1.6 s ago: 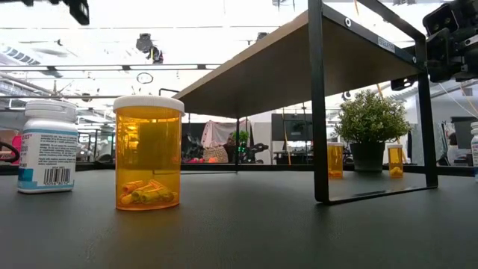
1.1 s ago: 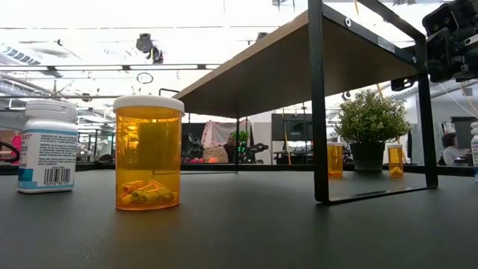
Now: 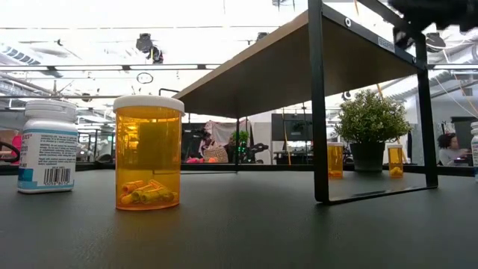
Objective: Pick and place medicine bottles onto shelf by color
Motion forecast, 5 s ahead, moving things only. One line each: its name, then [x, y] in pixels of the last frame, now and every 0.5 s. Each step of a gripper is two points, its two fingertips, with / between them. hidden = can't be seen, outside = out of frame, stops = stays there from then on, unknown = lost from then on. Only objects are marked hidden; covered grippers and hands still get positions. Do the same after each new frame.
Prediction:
white medicine bottle with blue label: [49, 146] [49, 146] [49, 146] [49, 146] [49, 146] [49, 146] [49, 146] [49, 146] [50, 146] [53, 146] [71, 114]
left gripper: outside outside outside outside [51, 41]/[75, 55] [21, 65]/[85, 90] [14, 102]/[84, 116] [20, 132]/[83, 136] [25, 140]/[85, 139] [27, 142]/[87, 139] [48, 109]/[99, 105]

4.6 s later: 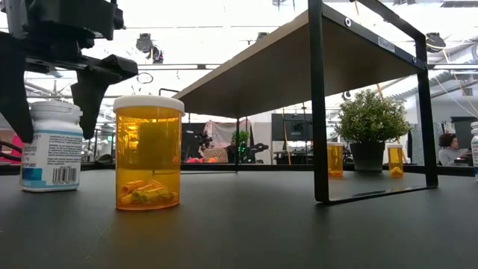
white medicine bottle with blue label: [53, 146] [76, 105] [105, 73] [145, 55] [175, 47] [192, 55] [194, 62] [196, 70] [193, 77] [196, 77] [199, 78]
left gripper: [28, 143]/[87, 139] [53, 101]/[102, 96] [86, 69]/[124, 64] [130, 52]/[159, 45] [164, 45]/[185, 37] [181, 54]/[198, 44] [185, 62]/[201, 53] [187, 70]/[203, 62] [184, 77]/[202, 69] [187, 78]/[207, 70] [190, 77]/[211, 70]

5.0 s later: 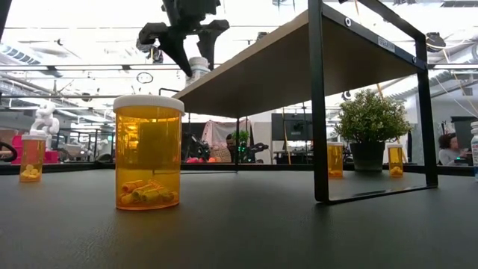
left gripper: [190, 77]/[211, 70] [193, 58]/[212, 50] [195, 38]/[212, 30] [168, 36]/[182, 34] [161, 35]/[170, 35] [172, 33]/[176, 30] [177, 34]/[181, 30] stops
right gripper: outside outside outside outside outside [392, 56]/[388, 59] [441, 84]/[436, 86] [473, 104]/[456, 111] [477, 119]/[462, 124] [477, 136]/[470, 139] [477, 139]/[473, 144]

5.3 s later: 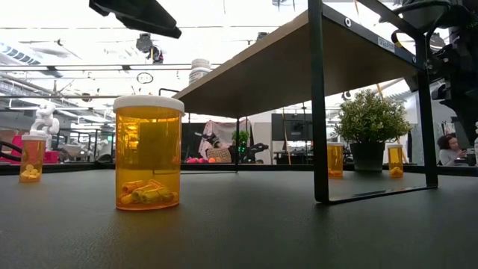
white medicine bottle with blue label: [477, 151] hidden [441, 152] [425, 160] [420, 162] [421, 162] [418, 156] [403, 138] [387, 119] [363, 86] [312, 11]
left gripper: [177, 38]/[181, 33] [177, 39]/[181, 33] [176, 39]/[180, 34] [176, 40]/[180, 35] [178, 39]/[182, 34] [181, 40]/[184, 34] [182, 37]/[186, 32] [188, 25]/[191, 21] [193, 13]/[197, 10] [198, 4]/[201, 1] outside
right gripper: [477, 140]/[474, 144] [477, 114]/[477, 119] [449, 74]/[441, 80] [440, 104]/[434, 105] [426, 139]/[417, 139] [418, 146]/[400, 150] [426, 154]/[400, 158] [402, 135]/[385, 136] [379, 115]/[369, 113] [350, 80]/[347, 79] [306, 4]/[303, 13]

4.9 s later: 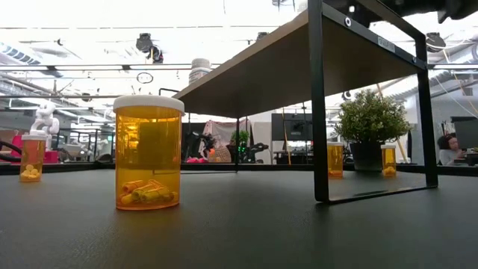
white medicine bottle with blue label: [315, 10] [297, 16] [296, 22] [296, 22] [296, 22] [296, 22] [293, 23] [293, 24] [293, 25] [293, 26] [297, 12]
right gripper: [309, 4]/[305, 13] [294, 2]/[295, 15] [274, 9]/[282, 19] [274, 7]/[282, 18] [274, 6]/[282, 16] [274, 6]/[281, 16] [272, 9]/[276, 17] [269, 11]/[274, 19] [267, 13]/[272, 21] [264, 15]/[271, 22] [278, 7]/[279, 12]

